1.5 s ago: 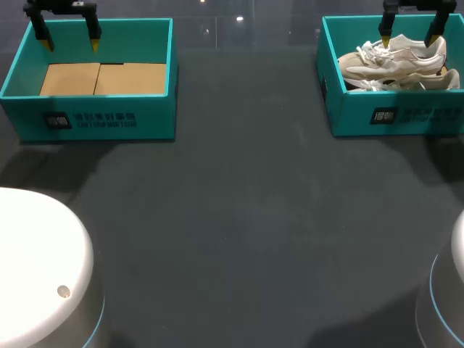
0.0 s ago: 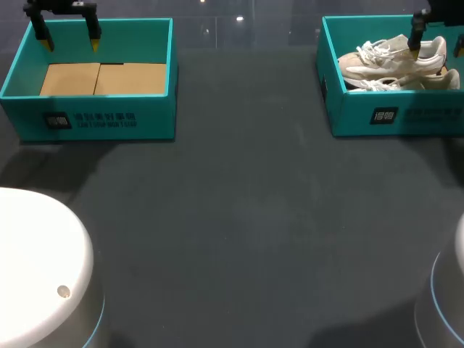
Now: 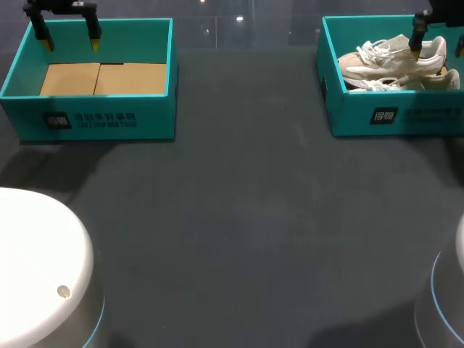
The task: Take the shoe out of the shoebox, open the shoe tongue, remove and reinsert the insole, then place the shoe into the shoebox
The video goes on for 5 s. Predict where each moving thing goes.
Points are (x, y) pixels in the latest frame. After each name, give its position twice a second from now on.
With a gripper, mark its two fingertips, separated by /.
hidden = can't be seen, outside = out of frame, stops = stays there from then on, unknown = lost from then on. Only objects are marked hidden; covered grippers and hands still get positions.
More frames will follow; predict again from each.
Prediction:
white sneaker: (400, 89) (400, 89) (400, 89) (400, 89) (400, 89) (400, 89) (400, 89) (400, 88) (403, 82) (406, 71) (410, 53)
robot's right gripper: (416, 61)/(454, 57) (433, 70)/outside (438, 77)/outside (442, 81)/outside (442, 86)/outside (441, 90)/outside (440, 95)/outside (449, 97)/(456, 96) (453, 93)/(459, 92) (463, 79)/outside outside

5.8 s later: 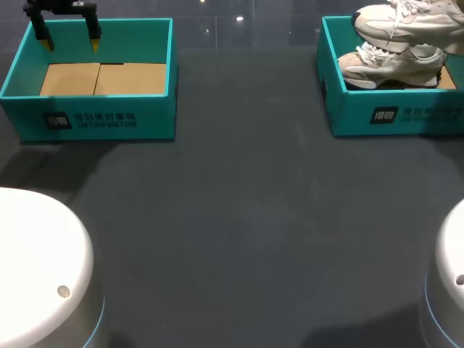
white sneaker: (416, 25) (396, 38) (372, 59) (355, 79) (317, 117) (285, 147) (269, 176) (252, 205) (246, 217) (249, 219) (251, 221)
robot's right gripper: outside outside (437, 71)/(446, 70) (426, 85)/(435, 85) (390, 117)/(399, 116) (352, 156)/(361, 156) (353, 163)/(361, 163) (321, 200)/(329, 199) (314, 207)/(321, 206) (317, 212)/(324, 211) (318, 215)/(325, 214)

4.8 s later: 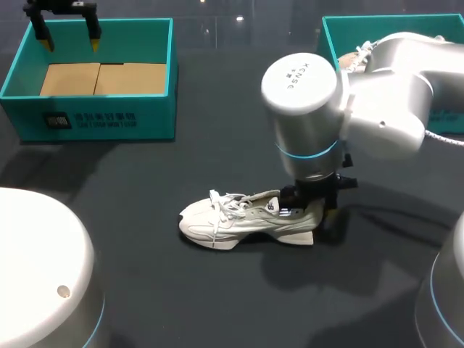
robot's right gripper: (318, 214)/(325, 213) (317, 217)/(325, 216) (300, 211)/(337, 208) (303, 191)/(344, 182) (326, 193)/(358, 177) (360, 208)/(374, 185) (377, 222)/(377, 191) (378, 231)/(377, 200) (384, 234)/(383, 203) (371, 232)/(371, 201) (359, 236)/(360, 204)

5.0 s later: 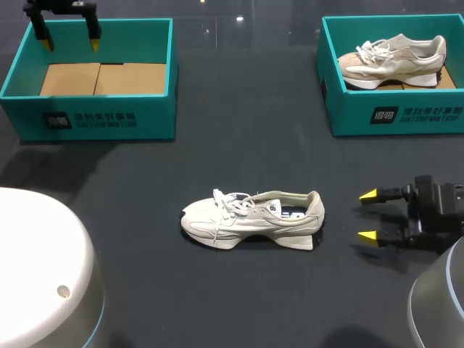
robot's right gripper: (359, 236)/(360, 204) (340, 238)/(345, 207) (325, 240)/(331, 210) (313, 239)/(318, 209) (309, 238)/(314, 208) (310, 236)/(314, 205) (304, 236)/(306, 206) (297, 238)/(299, 207) (294, 239)/(295, 208) (294, 237)/(293, 208) (296, 233)/(293, 205)

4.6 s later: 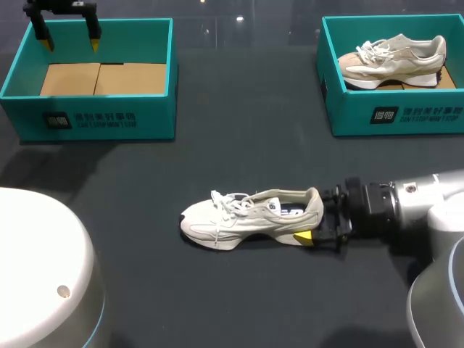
robot's left gripper: (55, 49)/(94, 49) (55, 49)/(94, 49) (59, 50)/(98, 49) (98, 68)/(140, 70) (140, 103)/(184, 104) (159, 112)/(202, 113) (171, 126)/(215, 127) (212, 157)/(256, 160) (218, 158)/(263, 160) (241, 186)/(283, 187) (254, 196)/(294, 199)

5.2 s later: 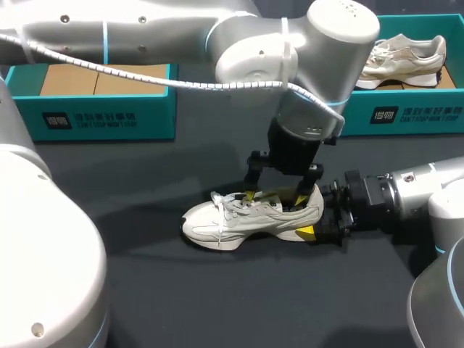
robot's left gripper: (253, 198)/(292, 201) (250, 203)/(288, 207) (246, 205)/(282, 211) (246, 206)/(272, 211) (245, 203)/(264, 205) (249, 202)/(260, 203) (243, 197)/(244, 197) (223, 197)/(224, 197) (205, 203)/(206, 202) (198, 212)/(200, 212) (193, 218)/(203, 215)

